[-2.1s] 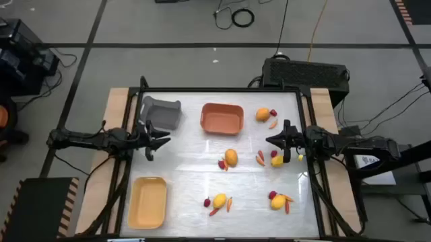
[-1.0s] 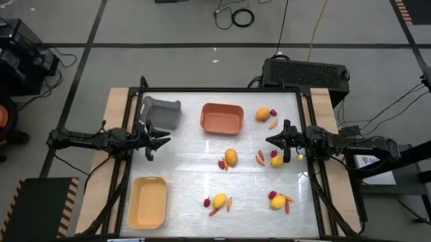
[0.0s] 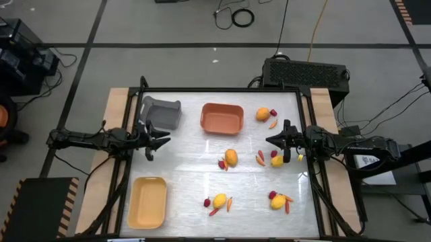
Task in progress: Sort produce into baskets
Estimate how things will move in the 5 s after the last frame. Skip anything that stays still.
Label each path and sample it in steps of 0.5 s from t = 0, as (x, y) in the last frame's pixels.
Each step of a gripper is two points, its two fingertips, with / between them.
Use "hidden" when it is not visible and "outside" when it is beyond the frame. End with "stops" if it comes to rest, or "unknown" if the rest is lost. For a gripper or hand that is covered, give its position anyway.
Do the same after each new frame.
robot's left gripper: (170, 134)/(171, 139) (170, 134)/(171, 139) (170, 134)/(171, 139) (170, 134)/(171, 139) (169, 130)/(170, 135) (172, 132)/(172, 137) (183, 134)/(184, 139) (184, 134)/(185, 140) (183, 135)/(184, 141) (177, 134)/(179, 148) (175, 135)/(177, 150)
robot's right gripper: (265, 140)/(265, 140) (265, 140)/(265, 140) (265, 140)/(265, 140) (265, 139)/(265, 139) (265, 135)/(265, 134) (263, 134)/(263, 130) (259, 133)/(260, 127) (244, 144)/(243, 133) (234, 156)/(236, 142) (229, 155)/(238, 146) (224, 158)/(234, 150)

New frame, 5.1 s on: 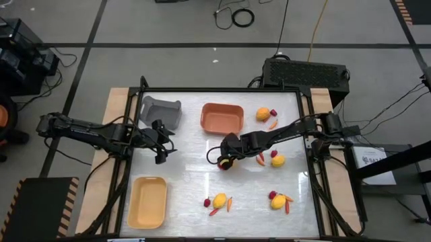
orange mango: (231, 157) (231, 157) hidden hidden hidden (217, 118) (211, 119) stops
robot's left gripper: (175, 135)/(177, 150) (174, 136)/(176, 150) (174, 135)/(176, 150) (175, 135)/(177, 150) (175, 135)/(178, 150) (175, 135)/(178, 150) (175, 135)/(178, 150) (175, 135)/(178, 150) (178, 134)/(181, 149) (184, 133)/(187, 148) (191, 138)/(193, 153)
robot's right gripper: (224, 158)/(234, 150) (225, 159)/(235, 151) (226, 160)/(234, 154) (212, 149)/(219, 142) (217, 120)/(224, 113) (221, 116)/(229, 107) (222, 121)/(230, 111) (219, 139)/(227, 130) (228, 172)/(233, 160) (245, 192)/(249, 178) (274, 206)/(276, 190)

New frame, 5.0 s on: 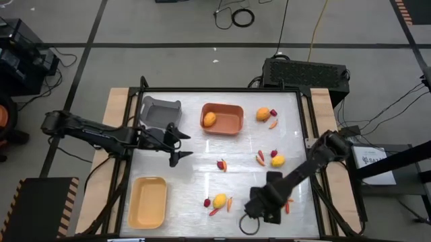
robot's left gripper: (191, 138)/(193, 153) (195, 142)/(194, 158) (194, 142)/(193, 158) (194, 142)/(193, 158) (194, 142)/(193, 158) (194, 142)/(193, 158) (194, 142)/(193, 158) (193, 146)/(192, 162) stops
robot's right gripper: (274, 206)/(276, 190) (284, 215)/(275, 201) (283, 210)/(276, 196) (282, 210)/(276, 195) (282, 209)/(276, 196) (279, 207)/(275, 199) (244, 186)/(241, 177) (215, 138)/(215, 129) (215, 118)/(217, 110) (216, 114)/(220, 106) (216, 116)/(222, 106)

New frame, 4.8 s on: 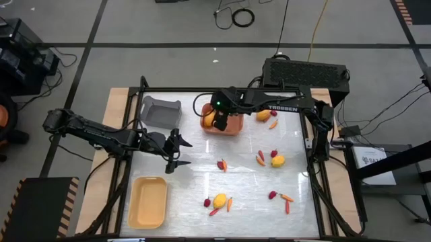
robot's left gripper: (192, 147)/(191, 163) (192, 147)/(191, 163) (192, 147)/(191, 163) (192, 147)/(191, 163) (190, 159)/(187, 175) (190, 158)/(187, 175) (190, 157)/(187, 174) stops
robot's right gripper: (216, 115)/(222, 104) (219, 129)/(225, 119) (221, 150)/(229, 140) (221, 184)/(222, 170) (221, 199)/(215, 185) (220, 214)/(211, 202) (220, 210)/(212, 198) (220, 209)/(214, 198) (219, 206)/(214, 198) (210, 178)/(207, 169) (211, 146)/(211, 137)

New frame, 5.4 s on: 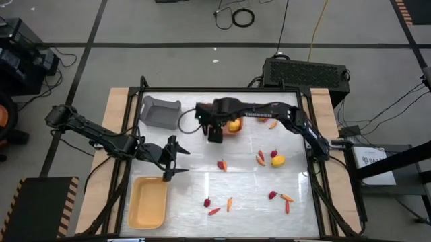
robot's left gripper: (190, 154)/(189, 170) (190, 144)/(192, 158) (188, 136)/(194, 149) (189, 132)/(195, 144) (189, 130)/(195, 143) (192, 122)/(198, 136) (195, 116)/(200, 131) (199, 119)/(202, 134) stops
robot's right gripper: (215, 128)/(216, 119) (219, 122)/(220, 114) (222, 118)/(223, 110) (219, 116)/(219, 107) (220, 117)/(220, 106) (233, 107)/(235, 97) (250, 103)/(256, 96) (268, 126)/(276, 122) (273, 152)/(277, 143) (280, 166)/(279, 156) (280, 167)/(278, 157)

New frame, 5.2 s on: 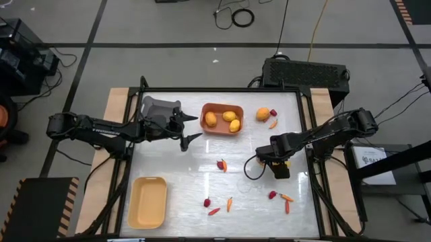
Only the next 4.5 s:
yellow lemon: (282, 162) (282, 162) (282, 161) (283, 161) (284, 162) (284, 163) hidden hidden hidden (229, 115)
robot's right gripper: (277, 167)/(276, 156) (275, 167)/(279, 158) (271, 163)/(282, 155) (279, 158)/(292, 151) (280, 162)/(294, 156) (277, 166)/(292, 162) (278, 163)/(292, 159) (277, 163)/(284, 160) (238, 131)/(245, 126) (219, 119)/(224, 113)

